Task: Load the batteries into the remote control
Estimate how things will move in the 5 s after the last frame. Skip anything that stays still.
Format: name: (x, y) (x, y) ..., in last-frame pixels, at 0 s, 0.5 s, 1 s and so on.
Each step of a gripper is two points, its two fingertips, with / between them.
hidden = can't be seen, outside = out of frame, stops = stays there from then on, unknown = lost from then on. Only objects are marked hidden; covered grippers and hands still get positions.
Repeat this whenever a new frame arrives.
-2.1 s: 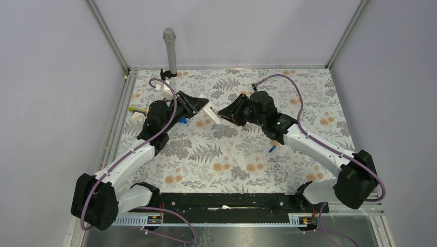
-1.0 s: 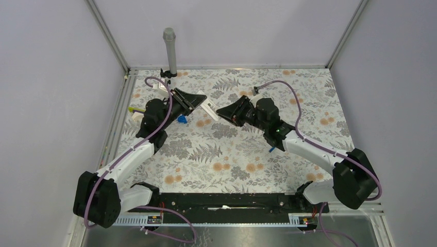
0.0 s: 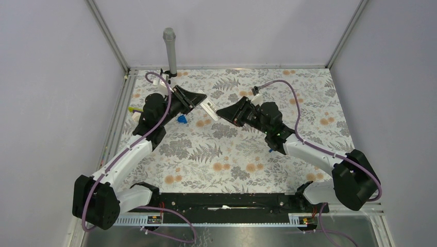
white remote control: (208, 108) (207, 115) (208, 124) (206, 131) (204, 130) (204, 125) (203, 118) (203, 117) (203, 117) (205, 117) (211, 115)
white battery cover: (212, 114) (213, 117) hidden (257, 150) stops
purple battery: hidden hidden hidden hidden hidden hidden (277, 136) (277, 136) (277, 137) (279, 138) (270, 120)
robot's left gripper: (205, 97)/(206, 96) (204, 103)/(206, 102) (206, 110)/(209, 109) (203, 122)/(206, 121) (204, 119)/(207, 119) (204, 114)/(206, 114) (200, 106)/(203, 106) (200, 106)/(203, 106) (201, 106)/(203, 106) (203, 106)/(205, 106) (209, 104)/(210, 105)
robot's right gripper: (217, 111)/(218, 113) (218, 115)/(219, 117) (223, 118)/(226, 120) (232, 130)/(237, 132) (256, 133)/(268, 138) (272, 137)/(283, 142) (271, 133)/(280, 134) (276, 132)/(280, 133) (275, 133)/(279, 134) (279, 135)/(280, 136) (270, 114)/(272, 114)

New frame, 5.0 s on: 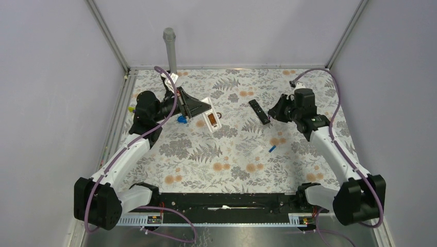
purple battery: (270, 118) (235, 109) (219, 114) (215, 119) (215, 121) (214, 119) (212, 118) (212, 119) (212, 119) (214, 116) (214, 114)
robot's right gripper: (269, 112)/(270, 113) (235, 106)/(236, 106) (217, 113)/(218, 112) (214, 114)/(215, 113) (212, 114)/(213, 113) (212, 115)/(213, 114) (211, 116)/(213, 115) (212, 117)/(217, 113) (208, 119)/(221, 114) (210, 108)/(223, 114) (210, 106)/(218, 118)

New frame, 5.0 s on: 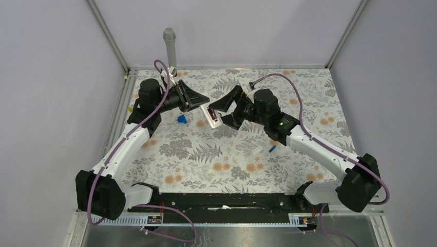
white remote control: (211, 113) (211, 113) (211, 113) (210, 113) (209, 112) (209, 113) (208, 113) (208, 114) (203, 114) (201, 109) (200, 108)
purple battery: (214, 114) (214, 114) (213, 115) (213, 115) (212, 113) (212, 114) (211, 114) (210, 115) (206, 114) (204, 110) (203, 109)
robot's left gripper: (208, 100)/(209, 98) (208, 101)/(209, 99) (208, 101)/(209, 99) (208, 101)/(209, 99) (206, 99)/(207, 98) (206, 100)/(207, 98) (206, 100)/(207, 98) (205, 101)/(207, 99) (200, 101)/(202, 99) (198, 96)/(200, 95) (198, 96)/(200, 95)
robot's right gripper: (210, 105)/(218, 118) (210, 106)/(216, 117) (209, 107)/(213, 117) (210, 109)/(212, 115) (213, 105)/(220, 114) (210, 109)/(217, 113) (211, 109)/(216, 110) (213, 108)/(223, 110) (250, 117)/(264, 118) (272, 147)/(282, 151) (272, 149)/(279, 152)

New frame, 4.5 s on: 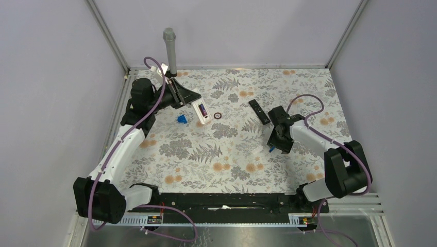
white remote control: (201, 109) (200, 107) (201, 109) (210, 117) (215, 124) (214, 127) (214, 129) (214, 129) (214, 129) (214, 128) (214, 122)
purple battery: (203, 110) (203, 109) (204, 112) (213, 119) (217, 126) (217, 128) (216, 129) hidden hidden hidden hidden
blue battery: (272, 148) (274, 149) (274, 148) (264, 127) (235, 120) (221, 124) (216, 128) (216, 128) (216, 128) hidden (216, 124)
robot's left gripper: (198, 96)/(200, 95) (198, 95)/(199, 95) (198, 97)/(200, 96) (208, 102)/(209, 101) (214, 115)/(214, 113) (214, 115)/(215, 113) (215, 117)/(215, 115) (215, 117)/(216, 115) (215, 117)/(216, 115) (215, 117)/(216, 115) (214, 111)/(214, 108)
robot's right gripper: (272, 148)/(282, 152) (272, 149)/(279, 152) (275, 150)/(276, 150) (266, 125)/(267, 125) (233, 120)/(234, 120) (218, 132)/(220, 131) (218, 132)/(219, 132) (218, 132)/(219, 131) (217, 132)/(220, 131) (214, 130)/(218, 128) (218, 123)/(235, 121)

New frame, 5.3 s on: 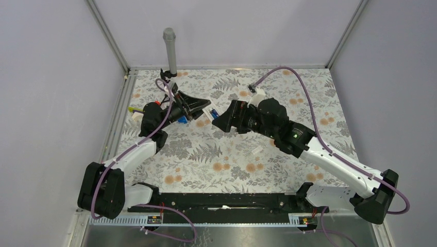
white remote control: (212, 113) (208, 107) (207, 105) (206, 103) (204, 102) (203, 104) (205, 108) (205, 108) (204, 107) stops
purple battery: (215, 113) (211, 107) (210, 105) (208, 104) (206, 103) (206, 104) (207, 109) (207, 109) (206, 108) stops
blue battery: (214, 115) (210, 107) (208, 106) (206, 104) (204, 104) (203, 105) (205, 109) (205, 110) (205, 108) stops
robot's left gripper: (211, 103)/(210, 101) (206, 96)/(203, 93) (204, 95)/(202, 92) (204, 94)/(202, 91) (202, 92)/(201, 89) (203, 93)/(201, 90) (204, 96)/(203, 93) (204, 96)/(203, 93) (204, 96)/(203, 92) (203, 94)/(202, 91) (202, 92)/(201, 89)
robot's right gripper: (213, 121)/(228, 121) (210, 108)/(218, 109) (212, 107)/(216, 108) (211, 107)/(214, 108) (208, 107)/(212, 109) (207, 109)/(212, 111) (209, 114)/(220, 117) (209, 114)/(218, 116) (206, 114)/(214, 116) (205, 113)/(209, 116) (203, 113)/(208, 118)

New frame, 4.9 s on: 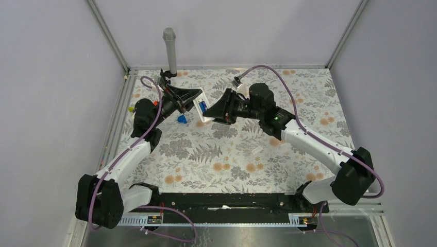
white remote control: (203, 105) (203, 105) (203, 105) (203, 106) (196, 111) (187, 114) (185, 116) (184, 116) (183, 117) stops
white battery cover: (257, 150) (257, 150) (257, 150) (257, 150) (257, 150) (257, 150) (257, 150) (257, 150) (253, 146) (248, 143) (245, 142)
purple battery: (204, 106) (204, 107) (204, 107) (204, 108) (197, 112) (189, 115) (188, 116) (187, 117) (185, 118) stops
blue battery: (202, 107) (202, 108) (202, 108) (202, 109) (195, 113) (187, 115) (186, 117) (185, 117) (183, 119) stops
robot's left gripper: (203, 93)/(202, 90) (203, 91)/(202, 89) (203, 91)/(202, 89) (203, 92)/(202, 90) (195, 98)/(196, 96) (184, 99)/(186, 97) (182, 101)/(183, 99) (180, 101)/(181, 99) (179, 102)/(180, 100) (179, 105)/(181, 103) (178, 106)/(180, 104)
robot's right gripper: (203, 114)/(207, 117) (204, 111)/(210, 115) (202, 109)/(206, 110) (203, 109)/(205, 110) (217, 102)/(228, 103) (249, 137)/(263, 136) (262, 143)/(268, 143) (262, 146)/(265, 146) (261, 146)/(261, 146) (248, 140)/(252, 142) (249, 137)/(255, 136)

